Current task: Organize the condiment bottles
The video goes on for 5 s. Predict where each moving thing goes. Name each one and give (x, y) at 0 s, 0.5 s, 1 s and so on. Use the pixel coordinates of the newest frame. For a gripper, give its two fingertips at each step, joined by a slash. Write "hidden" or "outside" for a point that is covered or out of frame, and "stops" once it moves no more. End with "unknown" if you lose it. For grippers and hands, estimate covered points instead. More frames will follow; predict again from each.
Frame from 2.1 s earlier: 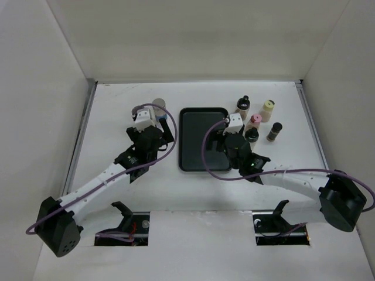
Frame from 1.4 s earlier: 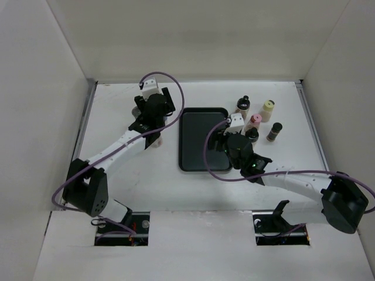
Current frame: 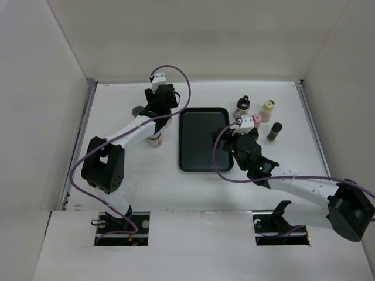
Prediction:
tall jar with blue label: (165, 113) (190, 107) (192, 110) stops
short jar with white lid: (155, 138) (155, 138) (155, 138) (155, 138) hidden hidden hidden hidden hidden (191, 126) (191, 126)
robot's left gripper: (158, 101)/(170, 98) (181, 95)/(193, 94) (184, 101)/(198, 100) (168, 101)/(189, 99) (146, 129)/(164, 125) (148, 133)/(161, 130) (161, 130)/(174, 128) (182, 124)/(195, 124) (182, 119)/(200, 119) (138, 111)/(158, 103) (130, 115)/(147, 106)
robot's right gripper: (213, 132)/(230, 130) (225, 126)/(241, 127) (226, 126)/(243, 127) (226, 126)/(242, 127) (225, 127)/(241, 128) (220, 129)/(237, 130) (219, 130)/(237, 130) (219, 130)/(237, 130) (220, 129)/(237, 129) (221, 128)/(237, 129) (216, 131)/(235, 131)

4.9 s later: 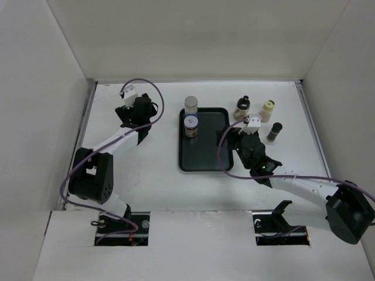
grinder with smoky cap: hidden hidden hidden (187, 143) (191, 137) hidden (192, 136) stops
white bottle with black cap: hidden hidden hidden hidden hidden hidden (250, 139) (250, 139) (227, 144) (199, 150) (191, 152)
robot's left gripper: (129, 117)/(146, 108) (135, 114)/(147, 109) (158, 128)/(171, 125) (181, 131)/(194, 132) (187, 126)/(200, 126) (180, 130)/(202, 132) (152, 144)/(173, 142) (144, 148)/(163, 143) stops
robot's right gripper: (217, 131)/(236, 131) (216, 131)/(235, 131) (224, 130)/(228, 130) (228, 128)/(229, 128) (224, 125)/(239, 126) (234, 128)/(253, 132) (244, 128)/(263, 134) (246, 131)/(258, 135) (219, 134)/(233, 134) (186, 147)/(199, 145) (194, 134)/(214, 132)

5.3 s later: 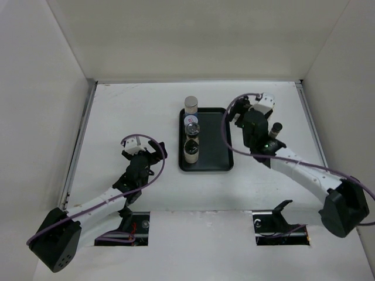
brown bottle with black cap: (242, 109) (242, 109) (241, 109) (232, 102) (216, 108) (208, 114) stops
pink-capped bottle: hidden hidden (253, 125) (253, 125) (253, 125) (253, 125) (253, 125) (253, 125) (240, 120) (227, 116) (220, 116)
robot's right gripper: (231, 107)/(250, 113) (238, 95)/(256, 99) (234, 104)/(250, 106) (235, 101)/(248, 102) (207, 107)/(220, 106) (202, 112)/(215, 112) (205, 107)/(222, 107) (249, 109)/(267, 114) (250, 118)/(260, 121) (225, 108)/(236, 109) (217, 111)/(228, 112)

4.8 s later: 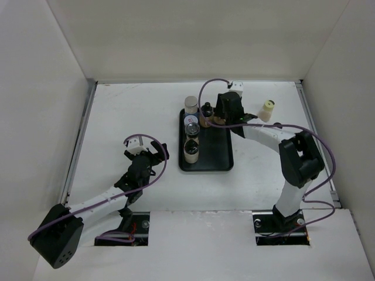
yellow-capped bottle: (267, 111) (267, 111) (267, 111) (265, 111) (247, 119) (229, 127) (220, 129) stops
robot's right gripper: (218, 108)/(228, 109) (215, 110)/(230, 111) (256, 95)/(274, 103) (262, 102)/(275, 108) (252, 104)/(262, 108) (220, 123)/(231, 124) (215, 119)/(228, 120) (243, 110)/(260, 116) (271, 118)/(289, 128) (270, 126)/(280, 132) (254, 122)/(263, 126)

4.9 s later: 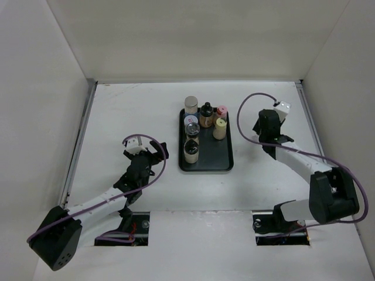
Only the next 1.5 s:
robot's right gripper: (260, 123)/(269, 127) (225, 132)/(234, 133) (212, 140)/(228, 139) (224, 126)/(245, 129)

